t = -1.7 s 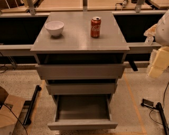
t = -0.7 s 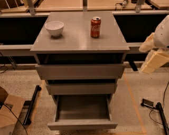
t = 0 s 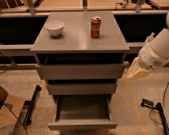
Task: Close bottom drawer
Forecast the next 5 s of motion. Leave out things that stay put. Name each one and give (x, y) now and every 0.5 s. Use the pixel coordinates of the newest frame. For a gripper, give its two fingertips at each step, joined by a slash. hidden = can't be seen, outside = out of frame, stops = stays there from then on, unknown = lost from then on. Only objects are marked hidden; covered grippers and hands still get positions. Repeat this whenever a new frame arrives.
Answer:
robot gripper with yellow fingers: (127, 75)/(128, 78) (125, 81)/(126, 84) (122, 88)/(123, 90) (115, 108)/(116, 110) (110, 122)/(112, 124) (110, 123)/(111, 125) (109, 123)/(110, 125) (107, 123)/(109, 125) (106, 123)/(108, 125) (104, 123)/(106, 125) (102, 123)/(103, 125)

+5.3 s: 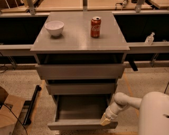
gray drawer: (83, 113) (83, 113) (83, 113) (83, 113) (83, 108) (82, 104) (82, 104) (82, 103) (82, 100) (82, 96) (82, 96)
robot gripper with yellow fingers: (100, 123)/(102, 125) (100, 126)/(102, 127) (101, 129)/(102, 130) (101, 131)/(103, 132) (101, 128)/(102, 130) (100, 124)/(101, 126) (98, 122)/(100, 123) (96, 115)/(97, 116) (93, 110)/(94, 112) (91, 107)/(92, 109) (91, 106)/(92, 107)

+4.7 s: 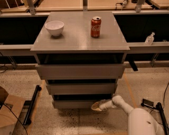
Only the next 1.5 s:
robot gripper with yellow fingers: (91, 108)/(92, 109) (91, 105)/(92, 106) (92, 103)/(92, 104) (92, 102)/(93, 103)

